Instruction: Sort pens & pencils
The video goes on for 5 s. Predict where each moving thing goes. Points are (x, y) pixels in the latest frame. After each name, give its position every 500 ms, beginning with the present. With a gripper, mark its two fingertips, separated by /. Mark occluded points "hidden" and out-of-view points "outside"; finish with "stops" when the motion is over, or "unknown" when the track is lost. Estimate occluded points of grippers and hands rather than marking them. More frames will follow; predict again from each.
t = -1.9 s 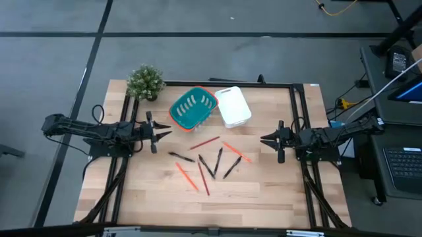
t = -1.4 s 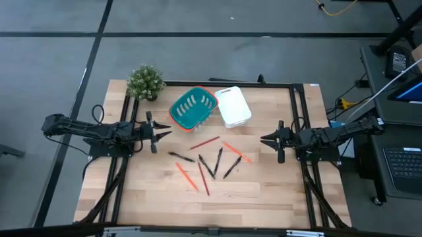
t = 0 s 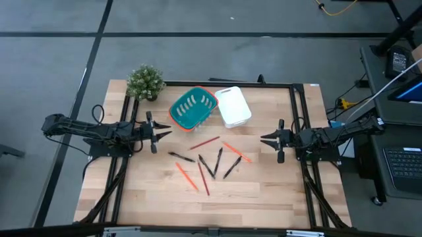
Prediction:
robot's left gripper: (172, 127)/(172, 131) (172, 127)/(172, 131) (172, 130)/(172, 134) (172, 130)/(172, 134) (173, 127)/(173, 132) (178, 126)/(178, 130) (190, 122)/(190, 126) (195, 124)/(195, 128) (194, 129)/(194, 133) (192, 140)/(191, 144) (190, 144)/(189, 148)
robot's right gripper: (260, 141)/(260, 138) (260, 141)/(260, 137) (260, 140)/(260, 137) (261, 132)/(262, 129) (261, 130)/(261, 127) (252, 130)/(252, 127) (237, 126)/(237, 122) (233, 123)/(233, 120) (234, 125)/(234, 122) (235, 132)/(237, 129) (236, 148)/(239, 141)

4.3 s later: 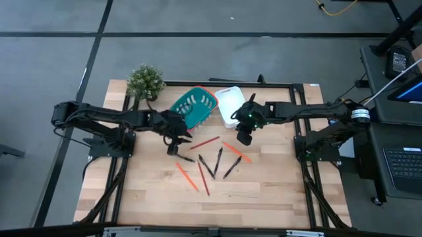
robot's right gripper: (236, 131)/(237, 128) (235, 142)/(238, 136) (237, 152)/(239, 146) (239, 153)/(242, 147) (238, 157)/(240, 151) (238, 156)/(240, 150) (238, 155)/(240, 151) (239, 155)/(239, 153) stops

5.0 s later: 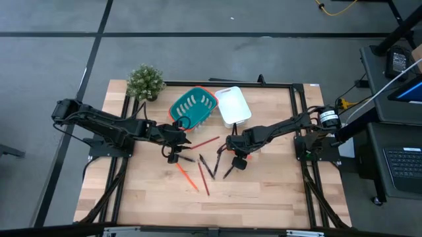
orange pen: (235, 151) (231, 151) (228, 150) (227, 150) (226, 150) (225, 150) (224, 150) stops
robot's right gripper: (238, 155)/(238, 155) (232, 153)/(232, 152) (225, 149)/(225, 149) (224, 149)/(224, 149) (224, 149)/(224, 146) (224, 152)/(226, 146) (227, 157)/(228, 151) (228, 156)/(228, 152) (228, 156)/(228, 153) (228, 155)/(228, 154) (225, 152)/(225, 151)

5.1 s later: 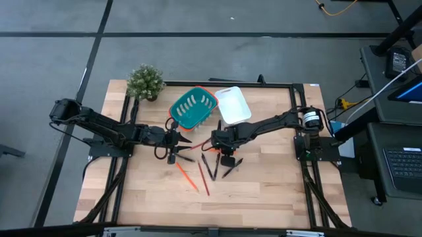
orange pen: (221, 151) (218, 147) (214, 142) (209, 136) (204, 130) (198, 126) (193, 124) (191, 123) (189, 123) stops
robot's left gripper: (192, 143)/(192, 147) (192, 143)/(192, 147) (188, 137)/(188, 142) (182, 133)/(182, 137) (177, 128)/(177, 132) (174, 129)/(174, 134) (176, 128)/(176, 133) (178, 123)/(178, 128) (179, 121)/(180, 126) (188, 123)/(188, 127) (189, 124)/(189, 124)
robot's right gripper: (223, 151)/(223, 150) (220, 148)/(221, 147) (217, 144)/(217, 143) (211, 138)/(211, 137) (209, 132)/(209, 131) (204, 127)/(204, 126) (201, 125)/(201, 124) (199, 123)/(198, 122) (195, 123)/(195, 122) stops

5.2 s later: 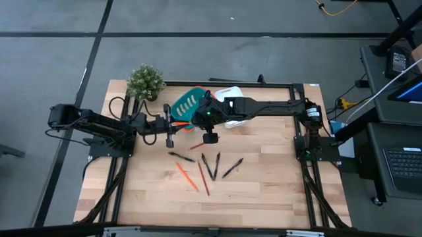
orange pen: (187, 122) (188, 116) (193, 108) (183, 107) hidden hidden hidden hidden hidden (189, 115) (189, 114)
robot's left gripper: (189, 122)/(189, 123) (188, 114)/(188, 115) (194, 107)/(194, 108) (188, 109)/(188, 110) (190, 113)/(190, 113) (187, 111)/(187, 112) (188, 114)/(188, 115) (189, 111)/(189, 113) (189, 111)/(189, 112) (188, 110)/(189, 114) (189, 107)/(190, 111)
robot's right gripper: (197, 124)/(197, 122) (212, 122)/(212, 115) (228, 129)/(229, 124) (230, 130)/(231, 124) (230, 129)/(231, 124) (230, 129)/(231, 124) (230, 129)/(231, 124) (230, 128)/(231, 123) (231, 127)/(231, 121) stops

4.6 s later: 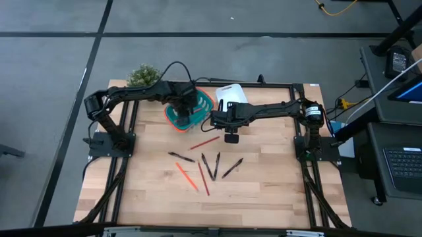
robot's left gripper: (187, 110)/(188, 114) (190, 106)/(190, 110) (191, 118)/(191, 123) (196, 135)/(195, 140) (201, 137)/(201, 142) (205, 140)/(205, 144) (204, 140)/(204, 144) (204, 140)/(204, 144) (205, 141)/(205, 145) (206, 142)/(206, 146) (204, 137)/(204, 141)
robot's right gripper: (231, 127)/(231, 121) (230, 121)/(231, 116) (233, 126)/(234, 121) (233, 138)/(233, 133) (233, 134)/(234, 128) (234, 134)/(234, 128) (236, 127)/(237, 122) stops

